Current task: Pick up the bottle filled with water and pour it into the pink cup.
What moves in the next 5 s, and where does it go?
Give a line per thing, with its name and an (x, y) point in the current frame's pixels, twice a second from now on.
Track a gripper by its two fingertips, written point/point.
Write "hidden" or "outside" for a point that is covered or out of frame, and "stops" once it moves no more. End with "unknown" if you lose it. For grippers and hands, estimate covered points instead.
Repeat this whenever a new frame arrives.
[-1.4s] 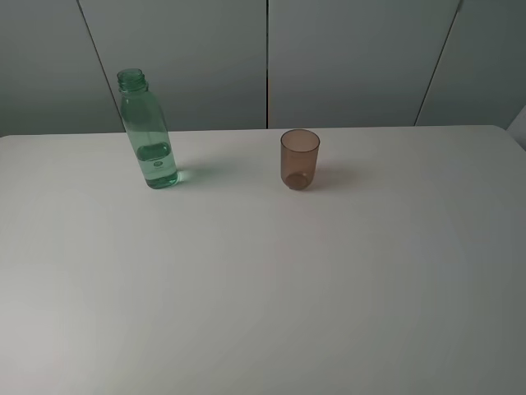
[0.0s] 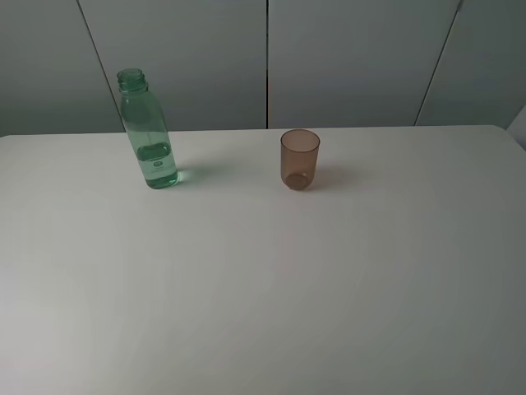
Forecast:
black robot gripper: outside outside outside (82, 149)/(43, 118) (99, 168)/(63, 129) (118, 170)/(89, 128) (108, 154)/(79, 115) (110, 158)/(85, 123) (112, 161)/(92, 130) (117, 156)/(97, 130) (122, 150)/(103, 129)

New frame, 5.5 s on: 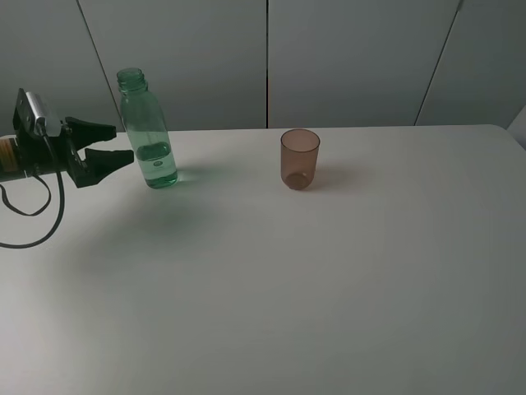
green transparent bottle: (148, 132) (148, 132) (148, 132) (148, 132) (148, 131) (148, 131) (149, 130) (150, 129) (151, 127) (157, 122) (201, 90)
black robot gripper: (134, 156)/(116, 130) (142, 151)/(124, 127) (151, 146)/(131, 121) (160, 142)/(139, 119) (167, 141)/(146, 119) (172, 140)/(150, 118) (176, 139)/(155, 118) (180, 136)/(159, 117) (180, 135)/(160, 117) (185, 131)/(166, 113) (227, 106)/(209, 78)

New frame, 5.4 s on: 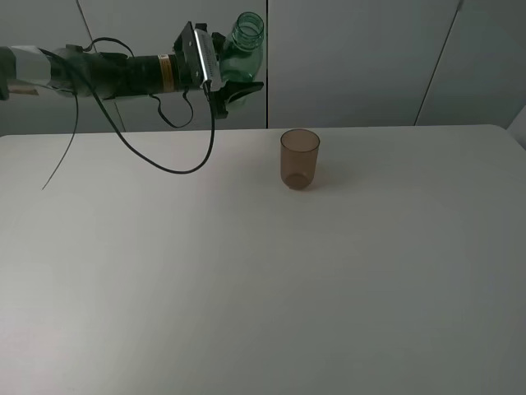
green transparent bottle: (240, 63) (260, 73) (267, 83) (270, 87) (272, 91) (274, 95) (273, 94) (272, 94) (271, 93) stops
black robot gripper: (264, 85)/(247, 48) (279, 95)/(268, 54) (283, 105)/(280, 65) (281, 107)/(284, 69) (280, 109)/(286, 73) (278, 111)/(289, 76) (277, 110)/(290, 76) (276, 109)/(290, 77) (275, 108)/(290, 76) (275, 105)/(291, 74) (275, 102)/(291, 73)

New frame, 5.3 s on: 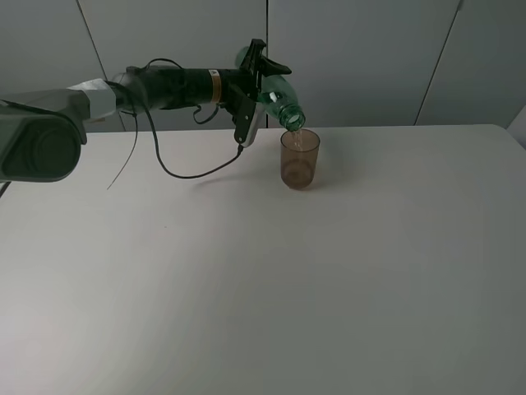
green transparent bottle: (270, 88) (271, 83) (272, 81) (275, 81) (278, 81) (278, 77) (279, 68) (254, 61) (191, 83) (131, 106) (101, 112)
black robot gripper: (275, 100)/(292, 72) (275, 95)/(293, 68) (276, 91)/(294, 65) (279, 91)/(297, 67) (283, 91)/(301, 67) (285, 88)/(302, 63) (287, 84)/(295, 49) (274, 78)/(261, 51) (219, 95)/(198, 78) (163, 115)/(137, 102) (135, 120)/(102, 110)

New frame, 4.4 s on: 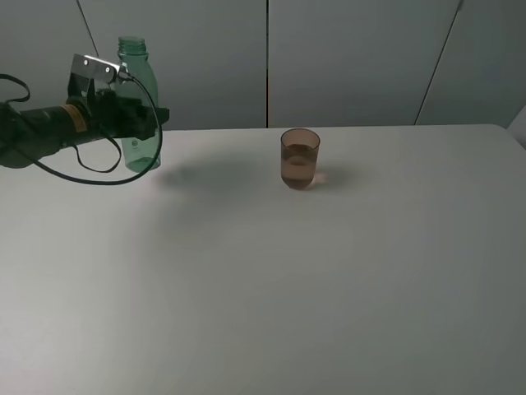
green transparent bottle: (138, 105) (103, 109) (102, 125) (106, 136) (104, 137) (101, 139) stops
black robot gripper: (169, 114)/(145, 101) (136, 118)/(104, 108) (134, 129)/(102, 118) (139, 138)/(103, 127) (143, 143)/(99, 129) (140, 151)/(97, 138) (138, 165)/(99, 153) (134, 171)/(95, 159) (119, 194)/(71, 177) (72, 176)/(21, 153) (33, 137)/(0, 119)

